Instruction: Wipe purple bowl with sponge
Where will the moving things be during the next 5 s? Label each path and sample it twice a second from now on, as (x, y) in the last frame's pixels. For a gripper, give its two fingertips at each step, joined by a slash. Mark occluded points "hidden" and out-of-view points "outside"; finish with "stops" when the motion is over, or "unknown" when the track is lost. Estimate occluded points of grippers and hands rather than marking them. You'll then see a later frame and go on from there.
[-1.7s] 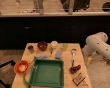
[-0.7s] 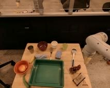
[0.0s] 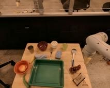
robot's right gripper: (85, 64)/(82, 51) (83, 63)/(76, 52) (78, 64)/(67, 56) (77, 64)/(66, 57) (77, 64)/(65, 57) (69, 62)/(57, 58) (64, 60)/(52, 59) (62, 59)/(51, 58) (63, 59)/(51, 58) (64, 60)/(53, 58) (64, 57)/(53, 56)

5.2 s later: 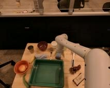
blue sponge: (59, 55) (59, 55) (59, 55) (59, 55) (58, 55) (58, 53) (57, 52) (56, 53) (55, 52) (53, 51) (51, 49)
robot's right gripper: (63, 57)/(53, 56) (63, 58)/(53, 57) (63, 57)/(53, 56) (62, 57)/(54, 56) (58, 56)/(56, 56) (57, 55)/(57, 55) (56, 54)/(56, 54) (55, 54)/(55, 54) (55, 54)/(55, 54) (53, 53)/(52, 53) (50, 50)/(49, 50)

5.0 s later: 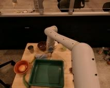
blue sponge: (51, 49) (48, 48) (47, 47) (45, 46) (46, 46) (46, 46) (46, 46) (45, 46) (44, 43) (42, 44) (41, 45)
robot's right gripper: (50, 50)/(49, 50) (48, 49)/(47, 49) (46, 49)/(46, 49) (45, 48)/(45, 48) (46, 48)/(45, 48) (46, 48)/(45, 48) (46, 48)/(45, 48) (45, 48)/(45, 48) (44, 45)/(43, 46) (42, 45)/(42, 45) (42, 47)/(41, 47)

